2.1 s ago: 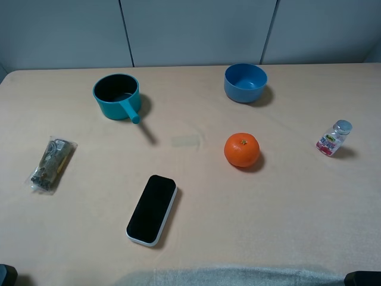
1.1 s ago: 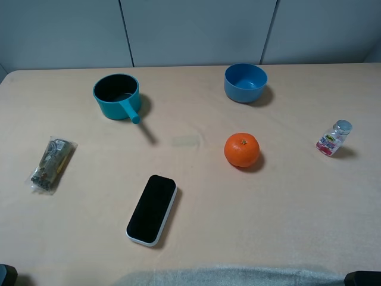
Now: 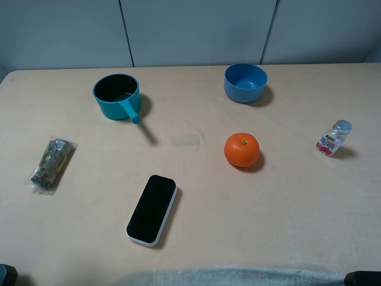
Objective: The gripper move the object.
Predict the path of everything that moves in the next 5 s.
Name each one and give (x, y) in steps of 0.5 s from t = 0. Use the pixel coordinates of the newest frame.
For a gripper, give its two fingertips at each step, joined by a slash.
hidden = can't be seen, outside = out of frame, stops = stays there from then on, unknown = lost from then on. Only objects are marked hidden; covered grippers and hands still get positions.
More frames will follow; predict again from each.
black robot gripper: outside outside outside outside (35, 169)/(0, 165) (57, 171)/(5, 166) (68, 171)/(21, 167) (69, 171)/(30, 167) (62, 171)/(39, 167) (55, 170)/(44, 166) (53, 170)/(41, 165)

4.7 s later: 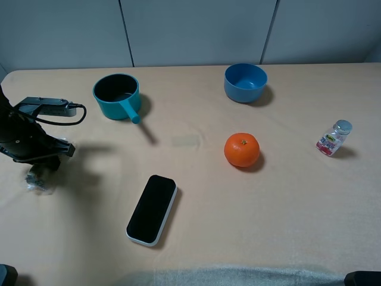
dark snack in clear wrapper: (49, 164) (44, 162) (33, 148) (22, 133) (19, 118) (42, 102) (64, 87) (96, 75) (159, 79) (210, 90) (241, 114)
black robot gripper: (55, 170)/(44, 166) (51, 169)/(39, 164) (39, 155)/(27, 150) (27, 142)/(15, 136) (25, 128)/(12, 121) (50, 112)/(37, 105) (75, 96)/(63, 90) (107, 84)/(95, 78) (166, 89)/(155, 82) (213, 100)/(204, 92) (245, 122)/(237, 114)

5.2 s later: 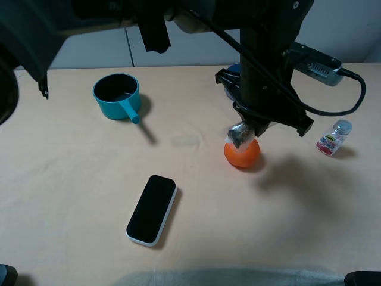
dark snack in clear wrapper: (254, 128) (264, 150) (272, 169) (269, 173) (267, 178) stops
black robot gripper: (258, 136)/(249, 128) (269, 159)/(261, 150) (278, 177)/(269, 168) (278, 181)/(268, 170) (278, 185)/(267, 172) (281, 185)/(266, 169) (287, 180)/(264, 158) (294, 175)/(263, 147) (307, 156)/(268, 123) (306, 132)/(261, 92) (255, 109)/(206, 66)

